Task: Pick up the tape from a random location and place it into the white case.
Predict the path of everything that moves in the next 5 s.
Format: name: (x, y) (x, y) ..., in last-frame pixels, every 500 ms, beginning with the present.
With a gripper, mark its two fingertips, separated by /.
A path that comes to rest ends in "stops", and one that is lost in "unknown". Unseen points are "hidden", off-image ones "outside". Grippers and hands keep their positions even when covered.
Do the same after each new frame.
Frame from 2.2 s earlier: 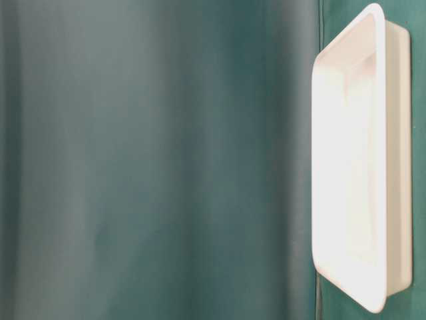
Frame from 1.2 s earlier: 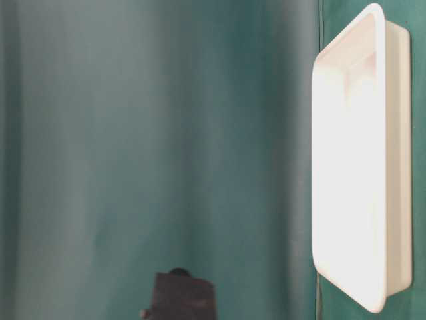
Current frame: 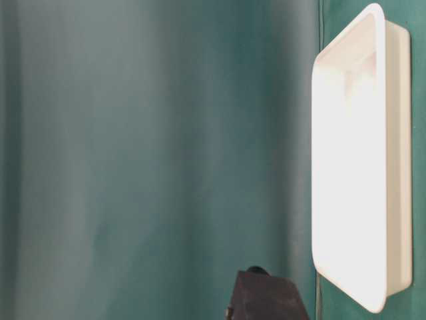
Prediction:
red tape roll: hidden hidden hidden hidden hidden hidden hidden hidden hidden (158, 293) (179, 291)
left gripper: outside outside outside outside outside outside outside outside outside (158, 296)/(156, 292) (181, 295)/(179, 291)

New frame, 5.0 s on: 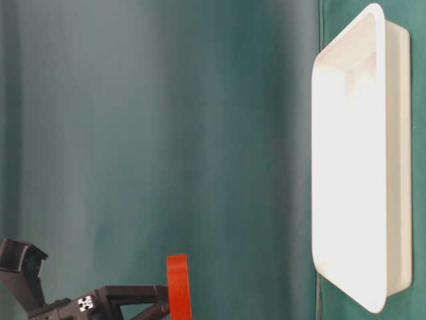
red tape roll: (179, 291) (191, 254) (205, 198) (212, 165) (211, 165) (223, 166) (261, 167) (319, 167) (339, 166) (346, 166) (356, 166)
left gripper: (181, 295)/(179, 291) (193, 258)/(192, 254) (207, 202)/(205, 198) (214, 169)/(213, 165) (213, 169)/(212, 165) (225, 170)/(223, 166) (264, 171)/(260, 168) (322, 170)/(317, 168) (342, 169)/(336, 167) (334, 167)/(329, 165) (319, 166)/(316, 164)

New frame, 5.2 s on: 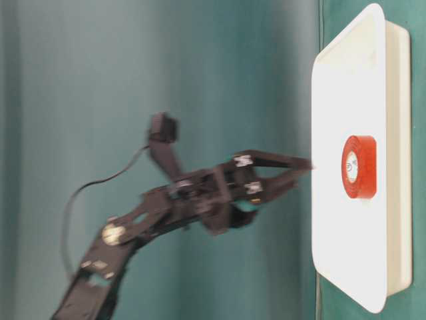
left gripper: (313, 165)/(311, 163) (319, 161)/(316, 158) (319, 170)/(316, 167) (291, 208)/(288, 205) (209, 286)/(204, 278) outside outside outside outside outside outside

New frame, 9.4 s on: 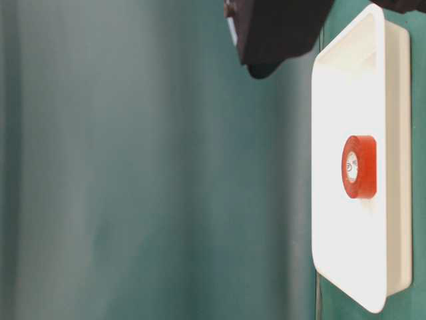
black tape roll: hidden hidden hidden hidden hidden hidden hidden hidden (270, 3) (259, 27) (251, 57)
right gripper: outside outside outside outside outside outside outside outside (270, 4)/(264, 13) (261, 31)/(255, 37) (254, 62)/(249, 63)

